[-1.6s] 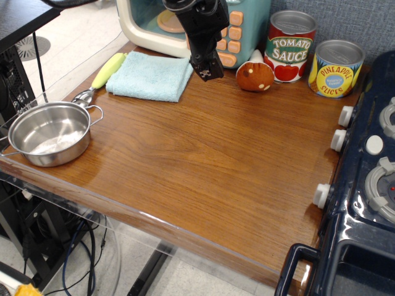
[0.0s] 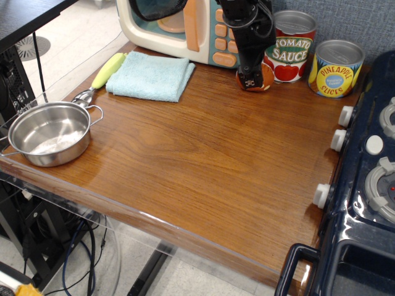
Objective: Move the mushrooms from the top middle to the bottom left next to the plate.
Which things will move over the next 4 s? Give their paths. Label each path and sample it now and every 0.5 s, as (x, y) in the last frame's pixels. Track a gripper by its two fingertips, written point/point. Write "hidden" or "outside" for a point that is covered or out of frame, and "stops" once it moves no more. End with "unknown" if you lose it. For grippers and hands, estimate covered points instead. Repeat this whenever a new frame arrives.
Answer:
plush mushroom with brown cap: (256, 73) (256, 74) (257, 76) (251, 73) (210, 60) (168, 48) (142, 80) (125, 119) (131, 130)
black robot gripper: (252, 88)/(258, 57) (252, 92)/(256, 67) (251, 93)/(254, 80) (244, 91)/(247, 77) (202, 78)/(206, 64) (159, 65)/(164, 52) (134, 99)/(139, 84) (119, 138)/(124, 123) (126, 148)/(131, 128)

